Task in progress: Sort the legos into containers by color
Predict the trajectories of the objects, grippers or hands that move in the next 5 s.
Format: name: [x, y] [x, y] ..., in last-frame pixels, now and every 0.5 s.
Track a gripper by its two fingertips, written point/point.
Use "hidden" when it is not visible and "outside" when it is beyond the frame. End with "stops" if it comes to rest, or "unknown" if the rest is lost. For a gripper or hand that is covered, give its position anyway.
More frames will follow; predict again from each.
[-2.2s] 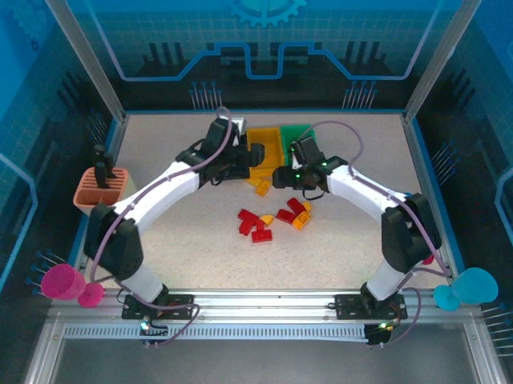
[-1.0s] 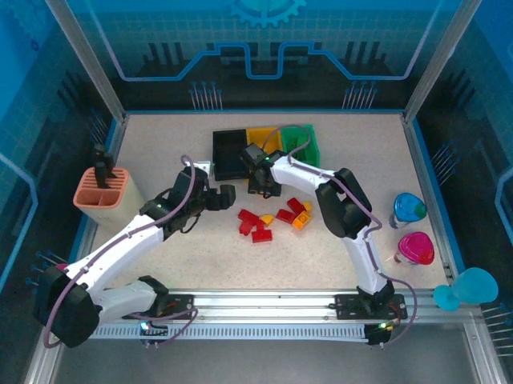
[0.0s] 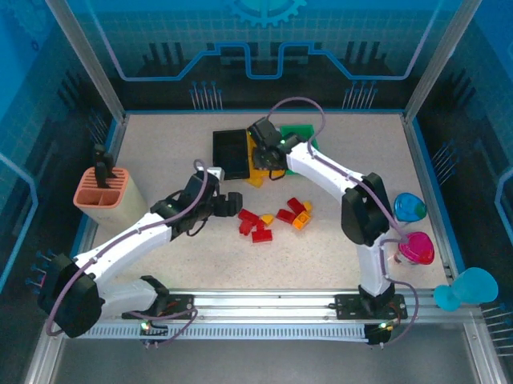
long yellow lego brick: [254, 182] [254, 182] [254, 182] [254, 182] hidden hidden hidden hidden hidden hidden [260, 154]
robot's left gripper: [213, 197]/[237, 199] [216, 202]/[240, 204] [228, 199]/[251, 202] [240, 190]/[262, 194] [242, 181]/[264, 185] [242, 180]/[261, 184] [248, 180]/[262, 184] [250, 176]/[264, 179] [256, 147]/[270, 150] [252, 142]/[276, 145] [238, 140]/[264, 142]
robot's right gripper: [261, 162]/[269, 163] [262, 147]/[280, 148] [274, 162]/[294, 163] [290, 177]/[309, 179] [296, 185]/[315, 188] [296, 187]/[314, 190] [297, 189]/[315, 193] [298, 190]/[316, 194] [301, 194]/[319, 199] [304, 204]/[322, 209] [298, 217]/[317, 222]

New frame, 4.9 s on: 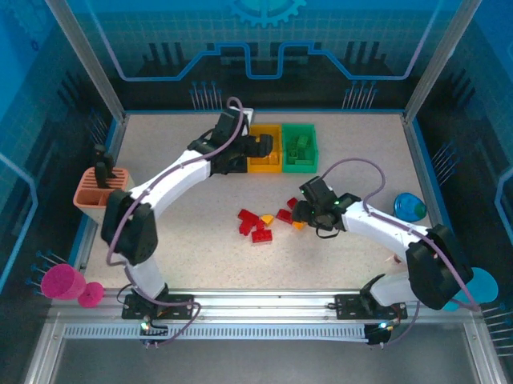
orange-yellow lego brick: [301, 221] [301, 221] [299, 222] hidden hidden hidden hidden [266, 157] stops
robot's left gripper: [241, 139]/[267, 142] [227, 157]/[253, 159] [221, 160]/[248, 162] [217, 164]/[243, 167] [215, 167]/[241, 169] [209, 176]/[235, 178] [215, 194]/[240, 198] [226, 199]/[250, 206] [257, 210]/[274, 221] [263, 210]/[277, 223] [261, 213]/[272, 224]
robot's right gripper: [299, 215]/[318, 220] [294, 216]/[312, 221] [296, 216]/[305, 219] [291, 216]/[304, 219] [292, 219]/[301, 221] [275, 176]/[283, 177] [260, 147]/[267, 148] [264, 148]/[282, 150] [290, 159]/[308, 162] [303, 172]/[320, 177] [306, 177]/[323, 182]

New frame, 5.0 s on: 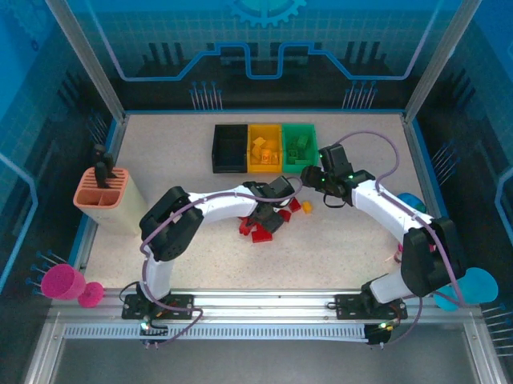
robot's left gripper: [261, 213]/[273, 224] [262, 214]/[268, 220] [256, 161]/[264, 164] [257, 143]/[266, 145] [242, 141]/[267, 145] [224, 146]/[250, 149] [211, 162]/[238, 164] [208, 169]/[234, 171] [203, 172]/[230, 173] [206, 194]/[231, 196] [217, 210]/[241, 214]
robot's right gripper: [306, 177]/[323, 182] [307, 179]/[323, 184] [310, 188]/[326, 193] [312, 196]/[327, 201] [312, 196]/[328, 202] [301, 200]/[316, 203] [300, 205]/[312, 207] [304, 207]/[312, 207] [299, 188]/[306, 189] [274, 147]/[281, 147] [264, 142]/[281, 142]

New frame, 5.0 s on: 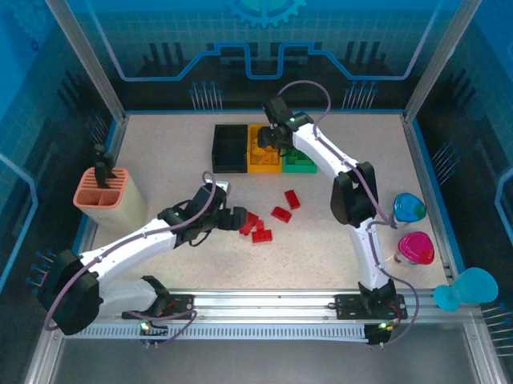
short red lego brick: [245, 228] hidden hidden hidden [242, 185] hidden hidden hidden [226, 152] stops
robot's left gripper: [217, 210]/[242, 214] [224, 223]/[247, 228] [227, 228]/[247, 232] [235, 225]/[250, 228] [242, 210]/[250, 212] [226, 167]/[234, 166] [225, 150]/[234, 148] [214, 151]/[236, 147] [209, 175]/[231, 173] [203, 191]/[225, 189] [200, 194]/[221, 193]
robot's right gripper: [264, 142]/[281, 142] [276, 153]/[293, 153] [292, 180]/[309, 180] [299, 195]/[315, 195] [300, 198]/[315, 199] [299, 203]/[314, 205] [298, 208]/[313, 210] [298, 208]/[314, 210] [285, 194]/[301, 194] [284, 203]/[298, 201] [278, 198]/[286, 197]

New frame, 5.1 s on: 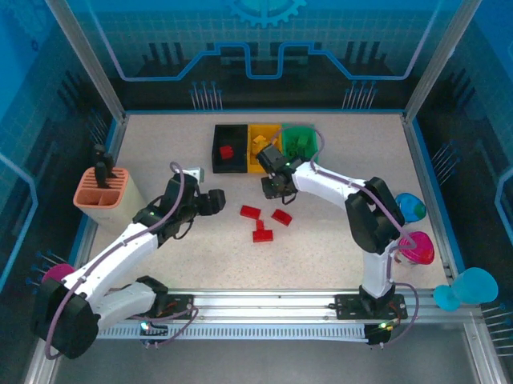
robot's left gripper: [200, 197]/[220, 195] [203, 207]/[223, 205] [202, 209]/[222, 208] [200, 210]/[220, 209] [217, 209]/[239, 210] [239, 206]/[262, 210] [242, 209]/[262, 214] [243, 210]/[260, 215] [243, 209]/[261, 215] [240, 202]/[254, 206] [222, 151]/[237, 151]
robot's right gripper: [272, 192]/[279, 191] [242, 164]/[250, 164] [226, 150]/[233, 149] [225, 147]/[241, 146] [248, 149]/[266, 149] [275, 171]/[293, 172] [287, 180]/[304, 182] [291, 182]/[308, 185] [292, 182]/[309, 185] [293, 187]/[311, 190] [297, 194]/[314, 198]

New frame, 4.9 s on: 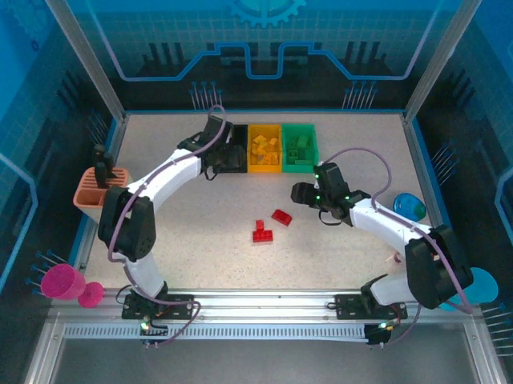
red lego brick: [281, 217] [281, 217] [281, 217] [281, 217] [281, 217] hidden hidden hidden hidden hidden [233, 145]
robot's left gripper: [223, 158]/[238, 157] [221, 146]/[237, 145] [213, 146]/[238, 144] [211, 175]/[237, 175] [206, 188]/[231, 186] [205, 191]/[230, 190] [204, 202]/[228, 200] [200, 209]/[224, 208] [194, 207]/[218, 206] [197, 206]/[221, 205] [229, 211]/[251, 215]
robot's right gripper: [296, 192]/[313, 196] [298, 193]/[315, 196] [296, 197]/[313, 199] [280, 210]/[300, 207] [271, 220]/[289, 213] [277, 219]/[284, 216] [251, 185]/[259, 183] [232, 159]/[239, 157] [227, 141]/[237, 139] [231, 146]/[248, 143] [253, 153]/[271, 150]

